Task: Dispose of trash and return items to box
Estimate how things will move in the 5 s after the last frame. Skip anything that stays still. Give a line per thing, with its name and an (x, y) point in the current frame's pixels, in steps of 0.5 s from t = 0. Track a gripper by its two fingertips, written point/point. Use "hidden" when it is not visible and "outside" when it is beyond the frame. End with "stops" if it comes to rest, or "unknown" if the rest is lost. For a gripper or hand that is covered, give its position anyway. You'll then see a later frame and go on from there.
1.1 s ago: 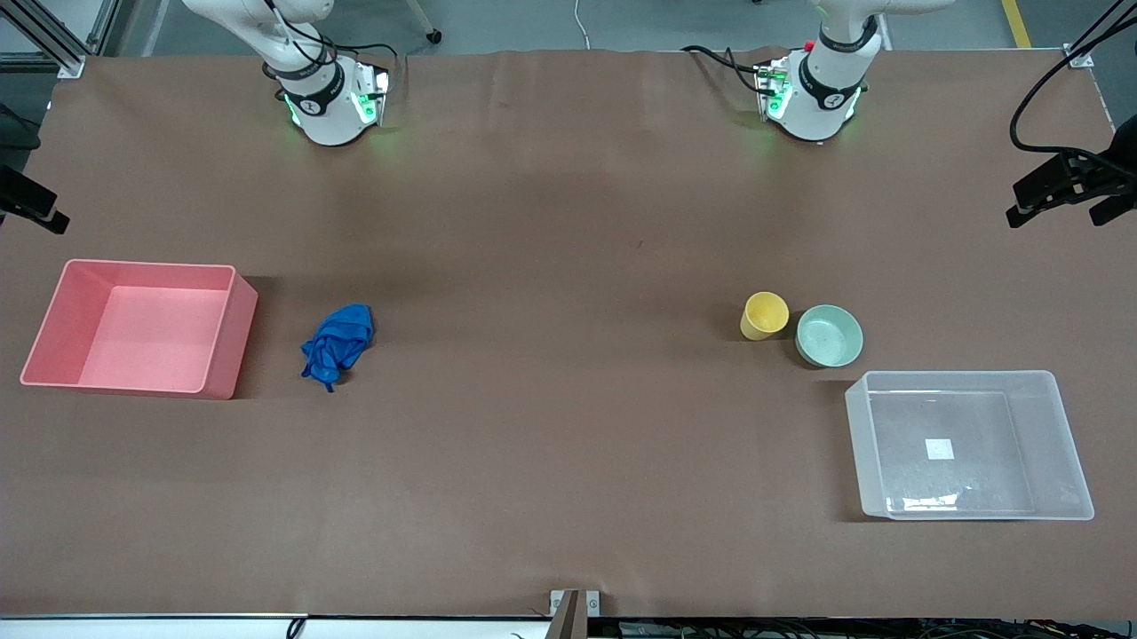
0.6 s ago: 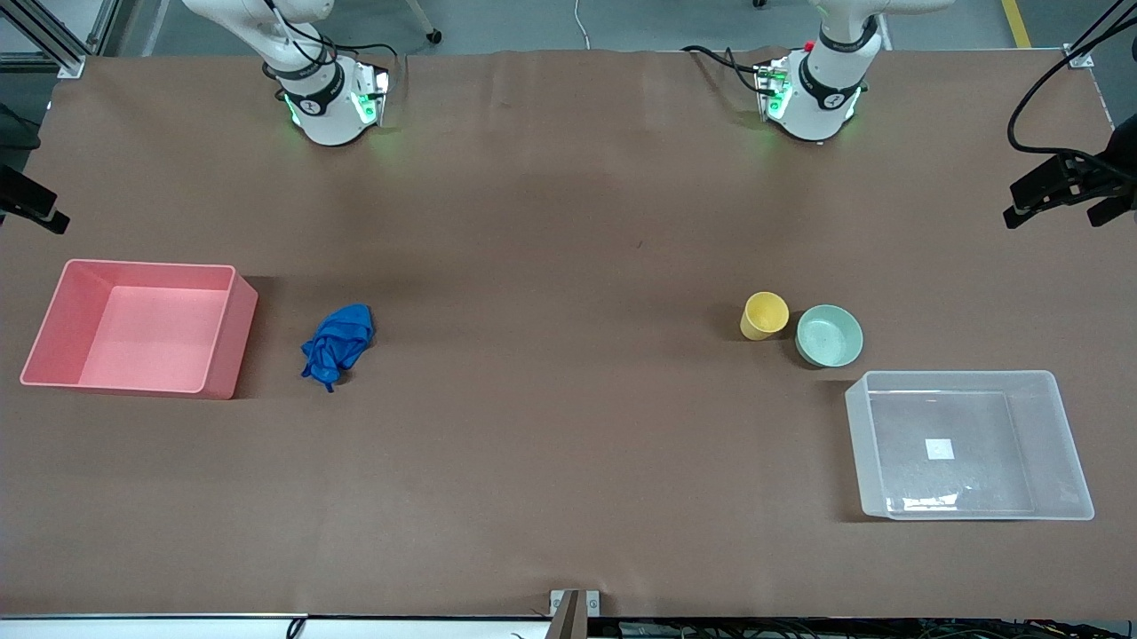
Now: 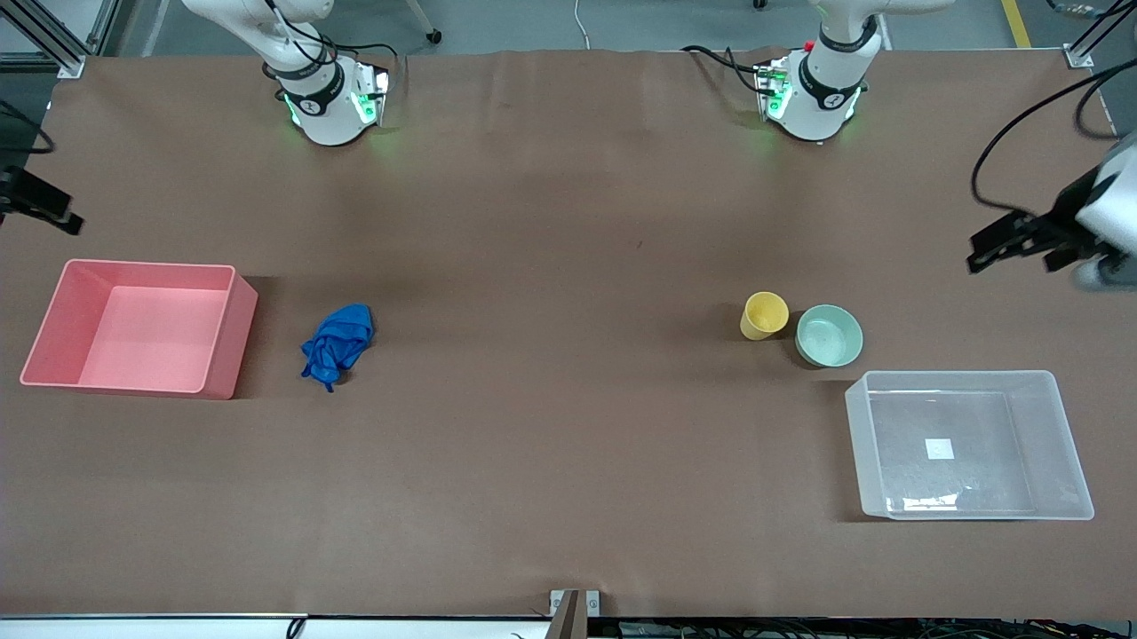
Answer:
crumpled blue cloth: (338, 344) (338, 344) (338, 344) (338, 344) (343, 344) (303, 330) (248, 320) (211, 325) (193, 327) stops
mint green bowl: (828, 335) (828, 335) (828, 335) (827, 335) (822, 338) (846, 355) (882, 387) (909, 426) (923, 448) stops
robot's left gripper: (974, 266)/(1045, 265) (892, 320)/(947, 319) (851, 336)/(899, 337) (827, 348)/(867, 351) (839, 344)/(847, 345) (873, 355)/(875, 355) (953, 407)/(955, 407) (956, 440)/(958, 441) (948, 454)/(966, 455) (968, 441)/(1026, 446) (847, 341)/(903, 351)
robot's right gripper: (2, 221)/(78, 228) (189, 312)/(250, 309) (271, 353)/(320, 349) (301, 356)/(347, 352) (328, 355)/(343, 354) (317, 340)/(324, 340) (131, 323)/(138, 323) (161, 330)/(168, 330) (151, 339)/(186, 336) (119, 330)/(175, 332) (92, 283)/(155, 292)

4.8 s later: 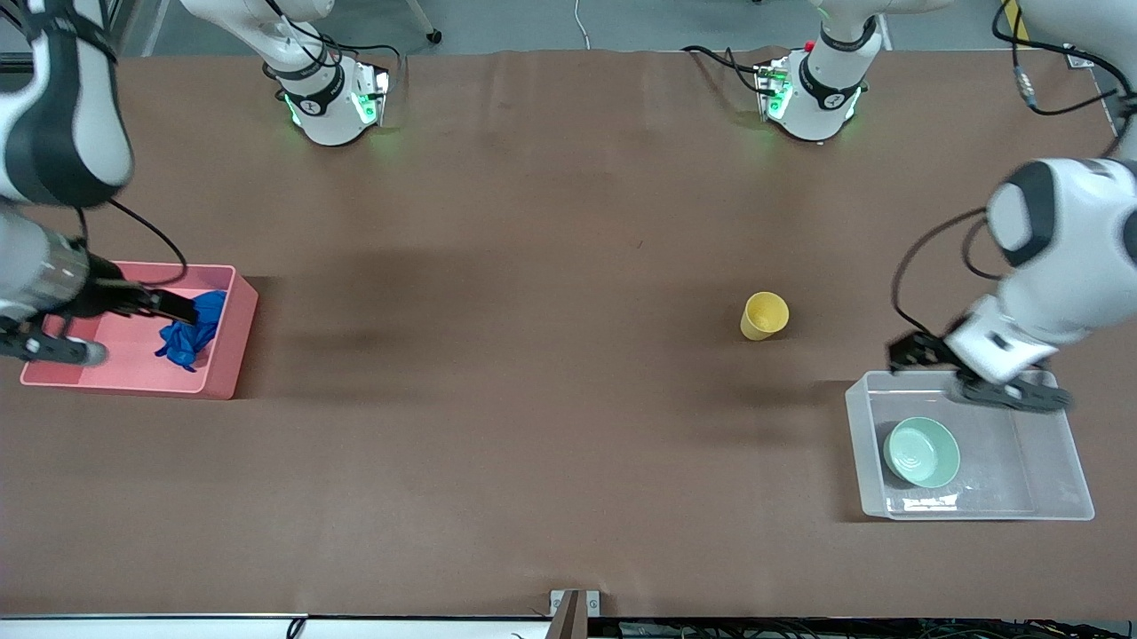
yellow cup: (764, 316) (764, 316) (766, 317) (768, 319) (813, 350) (891, 405) (925, 433) (924, 440) stops
robot's left gripper: (893, 370)/(953, 378) (794, 324)/(843, 335) (766, 317)/(800, 327) (777, 325)/(780, 326) (830, 345)/(831, 346) (933, 418)/(935, 419) (945, 442)/(946, 442) (946, 450)/(965, 451) (1009, 430)/(1078, 434) (1023, 309)/(1103, 315) (1030, 258)/(1111, 260)
robot's right gripper: (132, 310)/(191, 317) (11, 213)/(77, 224) outside/(39, 217) outside/(67, 227) outside/(67, 226) outside/(66, 225) outside/(65, 225) outside/(62, 225) outside/(45, 221) outside/(59, 230) outside/(58, 230)

